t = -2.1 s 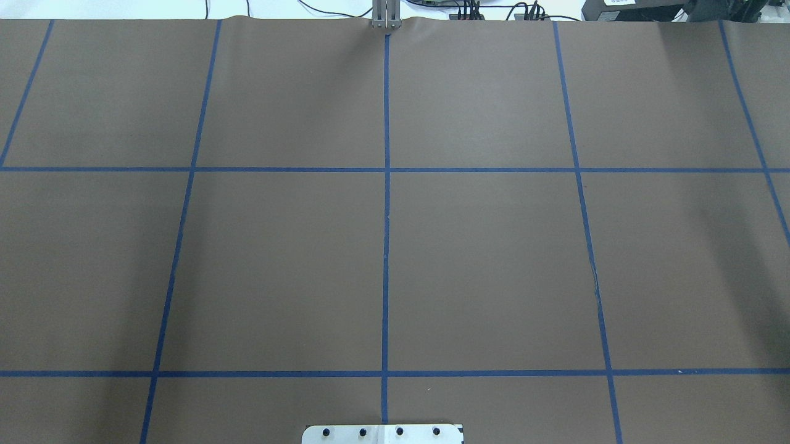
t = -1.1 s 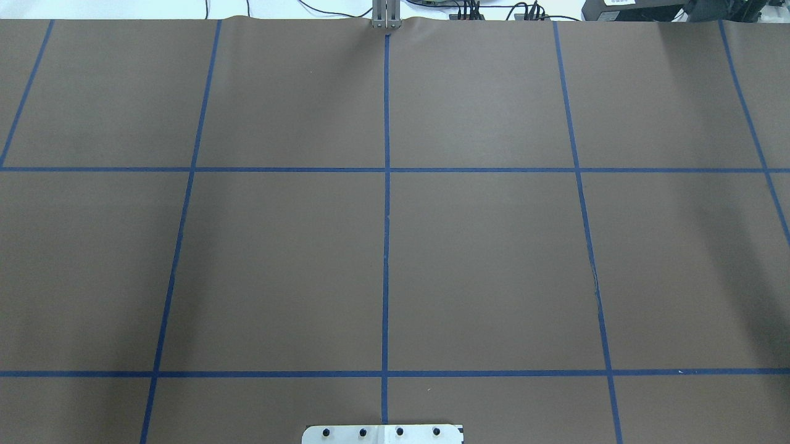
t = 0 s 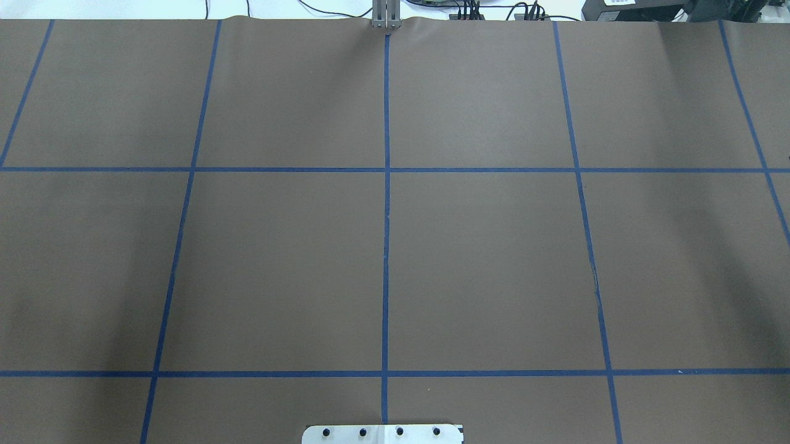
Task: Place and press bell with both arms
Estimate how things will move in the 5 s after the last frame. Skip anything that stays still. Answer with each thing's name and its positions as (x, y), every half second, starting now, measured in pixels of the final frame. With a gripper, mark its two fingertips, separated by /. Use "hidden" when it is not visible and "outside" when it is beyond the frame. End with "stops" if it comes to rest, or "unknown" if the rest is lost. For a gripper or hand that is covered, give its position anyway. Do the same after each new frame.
light blue bell: hidden hidden hidden hidden hidden hidden hidden hidden hidden (10, 295) (96, 230)
robot's left gripper: outside outside outside outside outside outside outside outside outside (10, 350)/(39, 358) (100, 275)/(131, 280)

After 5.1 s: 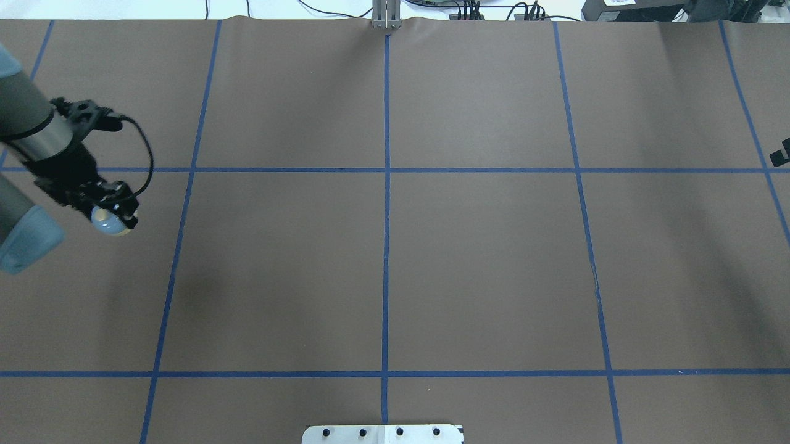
light blue bell: (112, 218) (211, 203) (311, 188) (380, 181) (385, 188) stops
robot's left gripper: (117, 264)/(148, 268) (246, 235)/(278, 235) (342, 219)/(373, 216) (369, 217)/(400, 214) (376, 219)/(408, 216) (371, 204)/(414, 200) (314, 159)/(360, 156) (171, 150)/(217, 157) outside/(36, 196) outside outside
robot's right gripper: (772, 161)/outside (772, 160)/outside (772, 159)/outside (771, 157)/outside (771, 157)/outside (765, 152)/outside (721, 130)/(765, 120) (649, 113)/(693, 105) (548, 118)/(595, 113) (457, 131)/(507, 126) (396, 153)/(436, 147)

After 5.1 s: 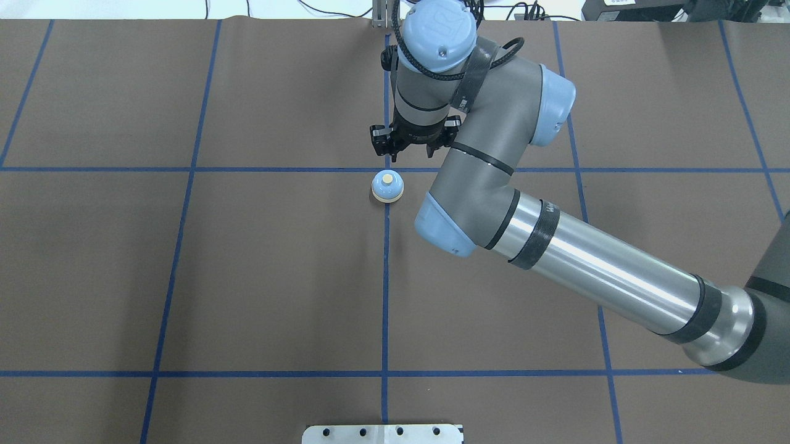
robot's right gripper: (392, 158)/(428, 154) (388, 173)/(388, 173) (382, 170)/(382, 170) (380, 174)/(380, 174) (383, 179)/(383, 179) (382, 178)/(382, 178) (384, 152)/(384, 152) (414, 115)/(441, 114) (512, 93)/(557, 88) (670, 108)/(713, 101) outside

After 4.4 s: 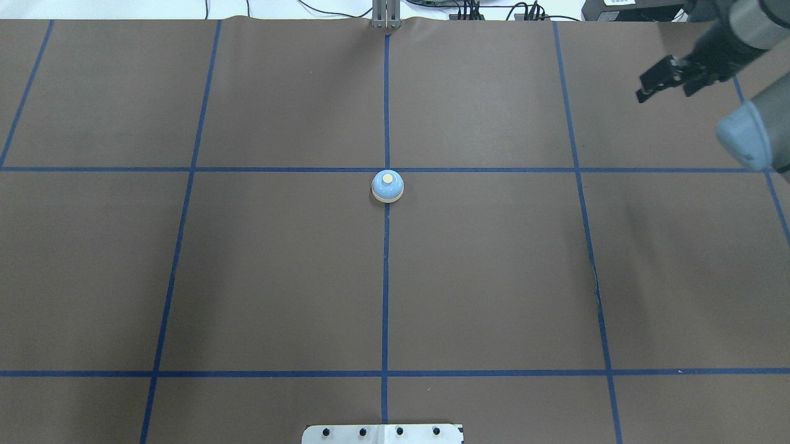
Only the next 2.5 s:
robot's right gripper: (643, 101)/(686, 94) outside outside outside outside outside

